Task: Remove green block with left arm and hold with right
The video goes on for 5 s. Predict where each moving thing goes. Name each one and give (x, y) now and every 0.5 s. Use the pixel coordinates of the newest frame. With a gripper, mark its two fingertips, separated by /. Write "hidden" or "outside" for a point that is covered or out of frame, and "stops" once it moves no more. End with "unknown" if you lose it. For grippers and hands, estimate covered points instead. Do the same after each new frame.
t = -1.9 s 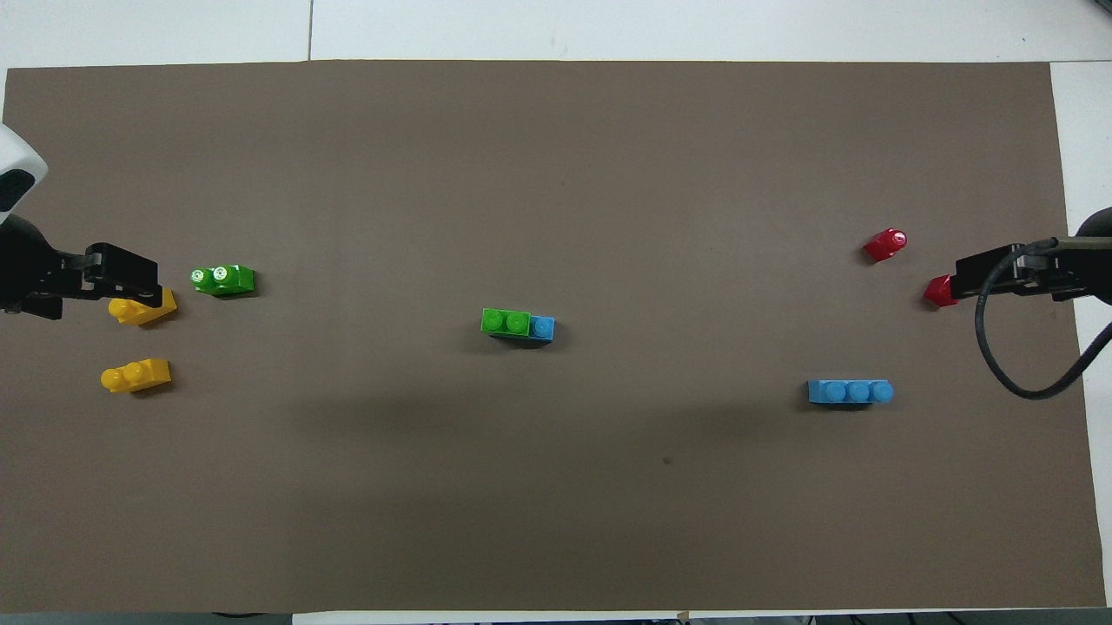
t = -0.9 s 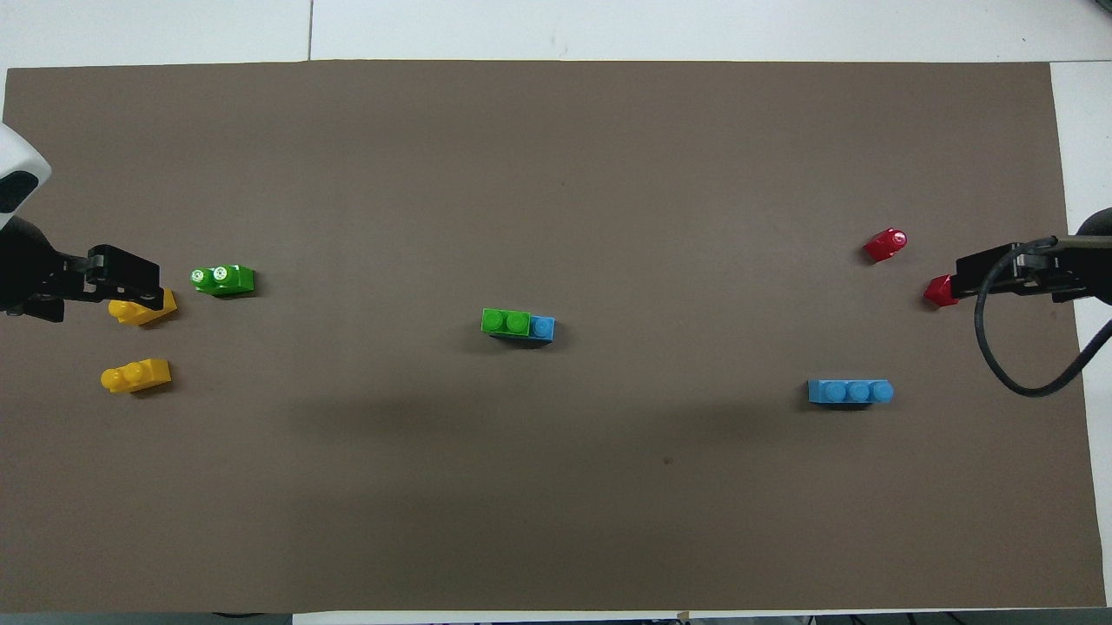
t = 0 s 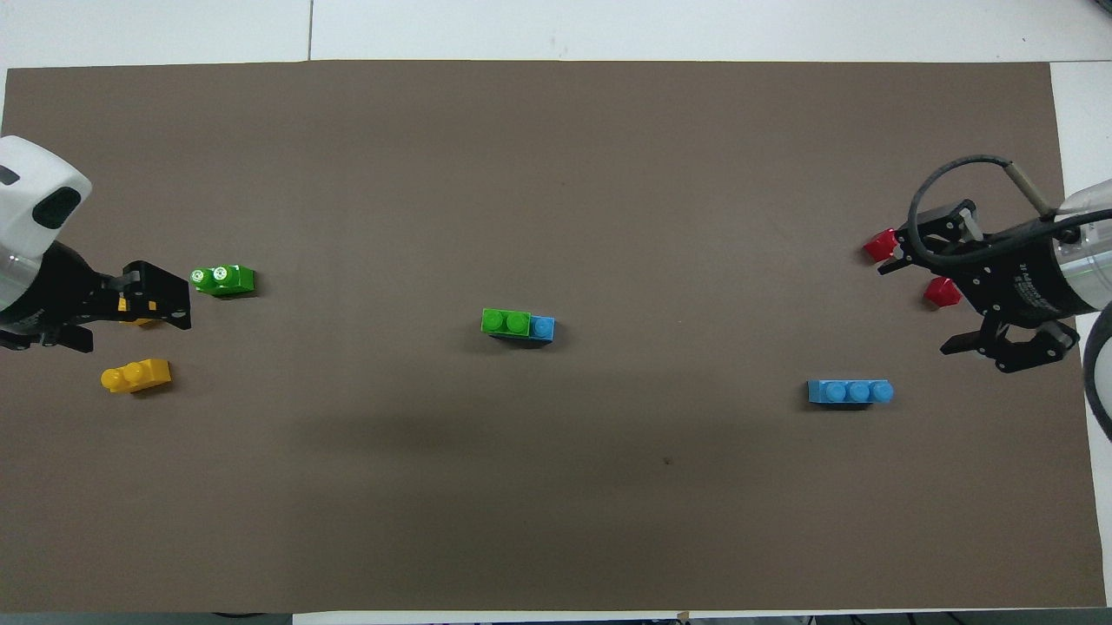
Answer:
robot's left gripper: (187, 319)/(96, 344) (256, 316)/(179, 364) (290, 294)/(250, 371) (360, 306)/(342, 392) (399, 311)/(387, 395) (458, 292)/(460, 366) (465, 295)/(469, 366) (472, 297)/(479, 366) (484, 295)/(491, 361) (489, 292)/(496, 355) (488, 284)/(498, 346)
robot's right gripper: (935, 342)/(880, 267) (838, 345)/(804, 262) (764, 335)/(742, 257) (720, 332)/(704, 258) (660, 341)/(647, 269) (624, 345)/(612, 275) (596, 347)/(587, 278) (578, 355)/(571, 290) (557, 365)/(554, 302) (556, 362)/(554, 301) (547, 365)/(547, 305)

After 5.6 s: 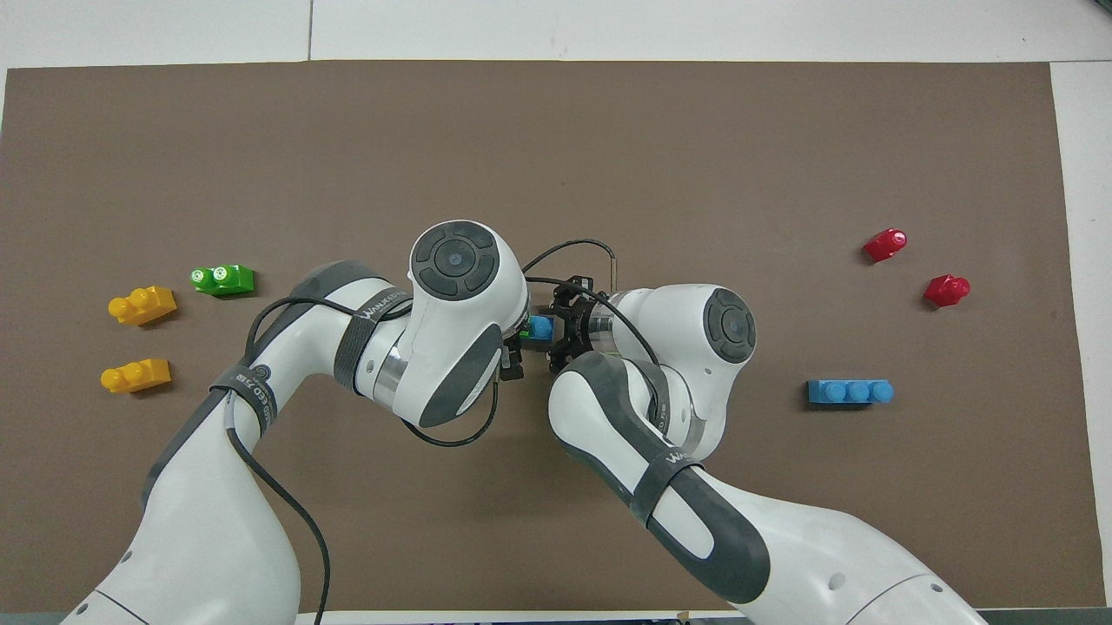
green block: (506, 323) (504, 325) (504, 325) hidden (416, 330) (315, 357) (217, 376) (206, 365) (211, 364) (224, 372) (231, 379)
long blue block: (520, 328) (518, 330) (516, 329) (514, 327) (520, 314) (578, 290) (707, 278) (786, 282) (814, 294) (820, 300) (820, 302)
robot's left gripper: (502, 293)/(511, 354) (503, 297)/(511, 354) (507, 315)/(509, 339) (490, 300)/(493, 324) (423, 312)/(419, 339) (303, 343)/(286, 368) (217, 370)/(189, 383) (227, 366)/(201, 369) (224, 371)/(198, 371) (240, 378)/(216, 378) (243, 386)/(219, 386)
robot's right gripper: (543, 342)/(545, 316) (540, 342)/(541, 320) (539, 342)/(541, 320) (539, 341)/(540, 319) (535, 331)/(537, 309) (603, 298)/(603, 273) (741, 289)/(740, 264) (828, 295)/(825, 270) (841, 302)/(838, 278) stops

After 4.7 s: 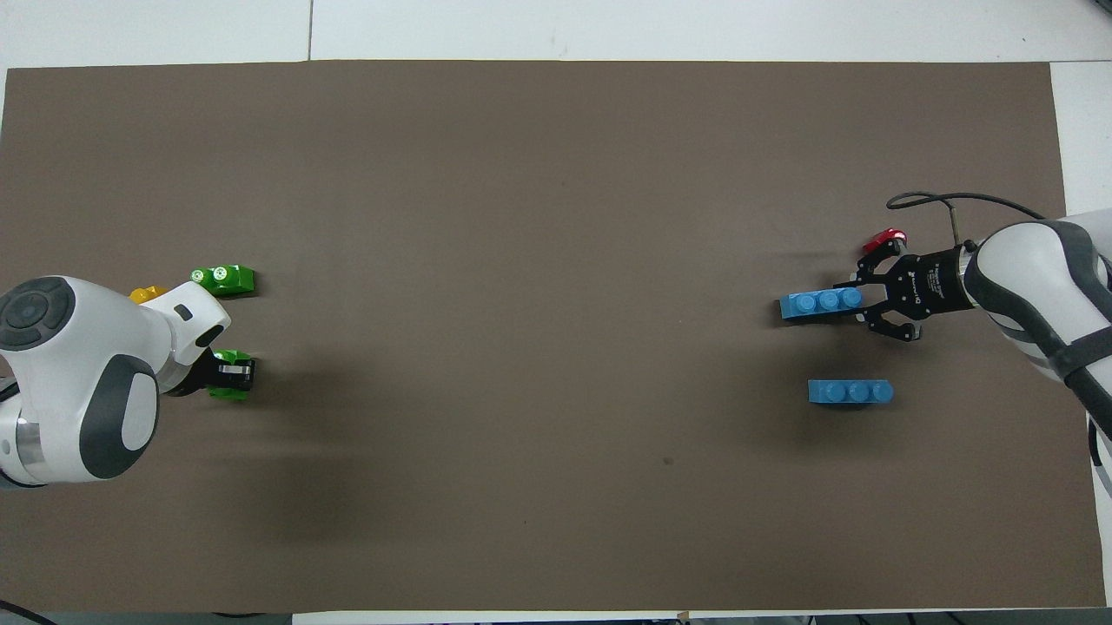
robot's left gripper: (241, 380)/(217, 381) (248, 386)/(212, 387) (252, 371)/(187, 374) (214, 352)/(141, 356) (170, 331)/(85, 336) (152, 317)/(61, 322) (166, 307)/(76, 311) (162, 309)/(72, 313) (156, 302)/(63, 306) stops
robot's right gripper: (841, 310)/(837, 288) (841, 308)/(837, 286) (840, 305)/(835, 283) (849, 313)/(836, 265) (865, 306)/(851, 251) (905, 298)/(885, 236) (920, 284)/(880, 222) (961, 276)/(894, 233) (1024, 249)/(932, 238) (1050, 235)/(953, 235) (1049, 248)/(953, 248)

